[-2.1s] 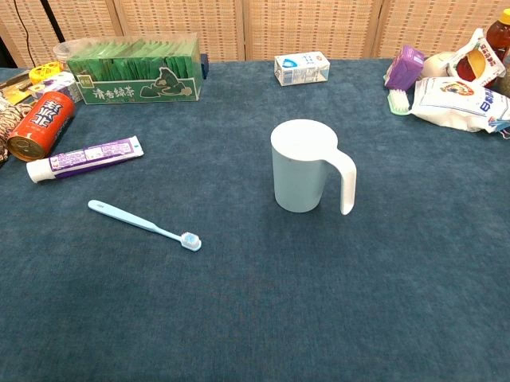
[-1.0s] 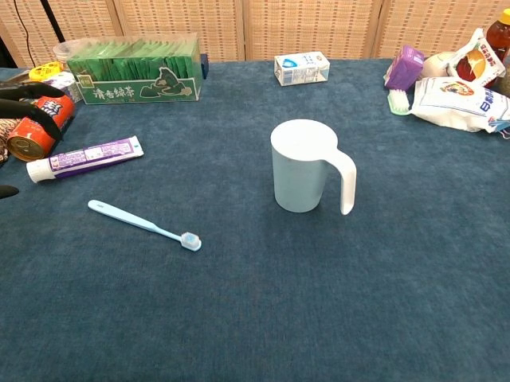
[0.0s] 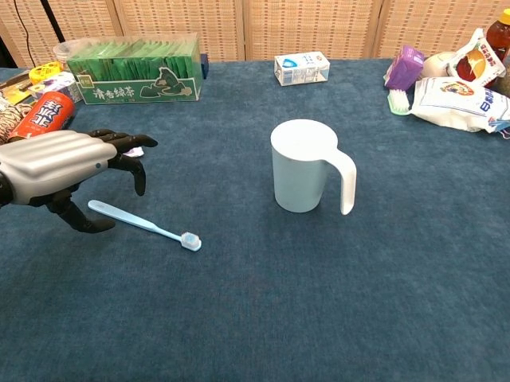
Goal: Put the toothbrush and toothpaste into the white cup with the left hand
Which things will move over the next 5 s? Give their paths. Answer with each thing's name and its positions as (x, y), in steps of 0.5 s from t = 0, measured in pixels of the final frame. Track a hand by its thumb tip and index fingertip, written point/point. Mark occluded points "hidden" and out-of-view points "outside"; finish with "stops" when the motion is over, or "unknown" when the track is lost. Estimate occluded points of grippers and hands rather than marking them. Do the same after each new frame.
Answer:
light blue toothbrush: (144, 225) (144, 225) (148, 224) (146, 223) (132, 196) (143, 130) (188, 33) (290, 38) (319, 87) (328, 140) (328, 141)
five-fingered robot hand: (113, 224)/(140, 193) (134, 230)/(154, 206) (147, 232)/(164, 213) (147, 231)/(152, 220) (137, 204)/(141, 193) (155, 135)/(156, 118) (193, 38)/(186, 16) (298, 39)/(292, 22) (333, 75)/(333, 55) (354, 100)/(363, 70) (289, 72)/(286, 9)

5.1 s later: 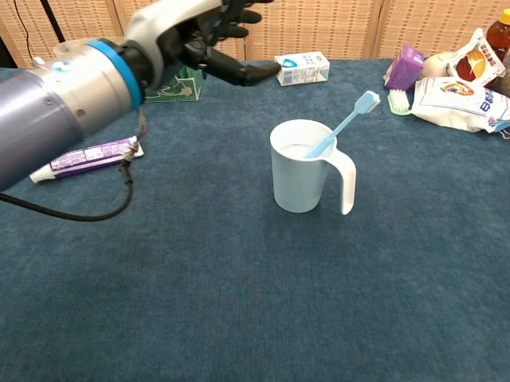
purple and white toothpaste tube: (86, 159) (86, 159) (86, 159) (86, 159) (86, 159) (89, 163) (97, 170) stops
five-fingered robot hand: (280, 68)/(275, 0) (94, 128)/(125, 63) (54, 148)/(89, 90) (75, 165)/(109, 112) (93, 183)/(129, 134) (107, 200)/(147, 149) (113, 213)/(160, 158) (88, 180)/(129, 127) (105, 192)/(143, 143) (116, 196)/(148, 164) (120, 192)/(146, 165)

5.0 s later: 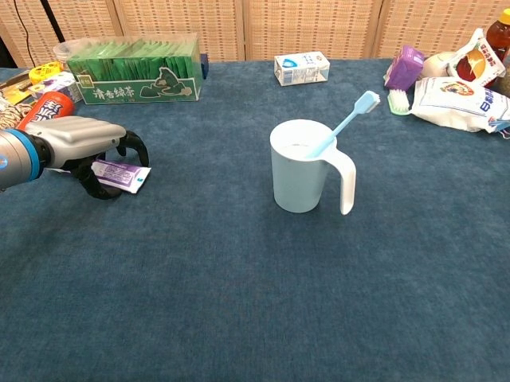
light blue toothbrush: (328, 140) (328, 140) (328, 140) (328, 140) (328, 140) (328, 140) (328, 140) (328, 140) (328, 140) (319, 131) (324, 137)
purple and white toothpaste tube: (96, 170) (91, 172) (95, 156) (117, 110) (172, 52) (253, 32) (308, 56) (324, 77) (328, 98) (313, 129) (303, 143)
five-fingered robot hand: (120, 192)/(146, 166) (120, 188)/(139, 161) (128, 166)/(144, 138) (145, 107)/(159, 77) (196, 34)/(203, 17) (279, 1)/(277, 0) (339, 13)/(336, 0) (358, 42)/(353, 10) (361, 67)/(361, 21) (341, 56)/(326, 11) (279, 11)/(252, 2)

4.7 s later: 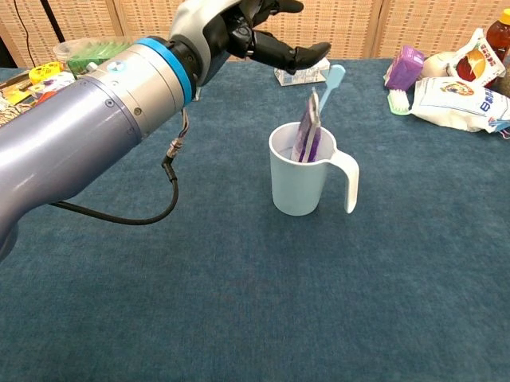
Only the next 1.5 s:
light blue toothbrush: (313, 126) (327, 141) stops
five-fingered robot hand: (330, 45)/(303, 7) (214, 8)/(188, 0) (24, 38)/(0, 0) outside

